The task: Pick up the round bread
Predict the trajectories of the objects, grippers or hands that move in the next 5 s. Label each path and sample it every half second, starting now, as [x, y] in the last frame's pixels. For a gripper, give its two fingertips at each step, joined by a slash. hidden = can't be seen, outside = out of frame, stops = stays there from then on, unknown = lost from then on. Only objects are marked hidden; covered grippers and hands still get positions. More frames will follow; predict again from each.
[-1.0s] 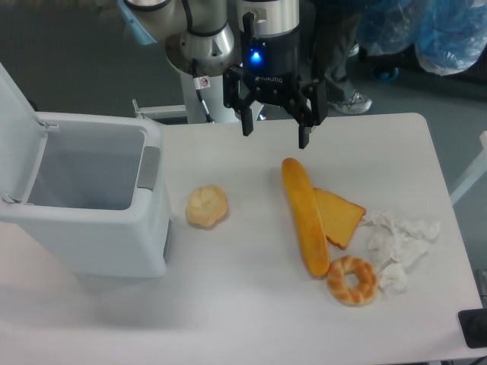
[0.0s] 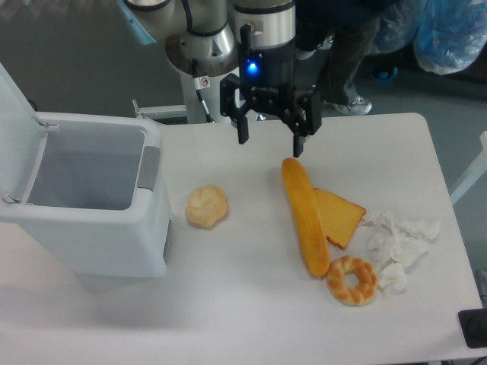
gripper: [299, 155]/[248, 142] [282, 161]/[235, 147] [279, 165]/[234, 149] [258, 166]/[217, 144] [246, 164]/[215, 135] [225, 177]/[201, 145] [222, 183]/[199, 150] [214, 197]/[193, 164] [218, 213]/[194, 183] [224, 221]/[199, 191] [226, 219]/[200, 190]

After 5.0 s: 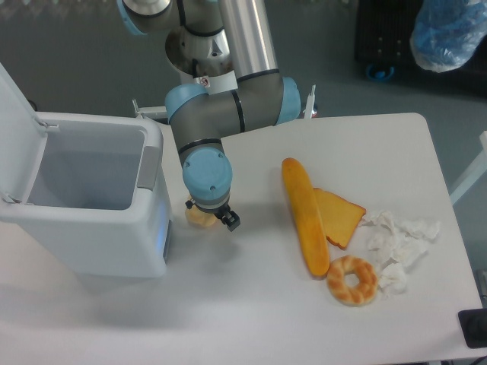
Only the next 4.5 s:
round bread roll: [207, 206] [207, 206] [207, 206] [206, 207] [205, 208] [214, 212] [242, 215] [256, 198] [249, 189] [246, 184]
gripper: [226, 219]/[200, 190] [226, 222]/[200, 194] [225, 221]/[198, 195] [219, 217]/[204, 202] [215, 214]/[208, 208] [216, 214]/[215, 212] [250, 219]/[248, 218] [269, 205]/[267, 204] [259, 192]/[258, 191] [253, 186]/[252, 185]

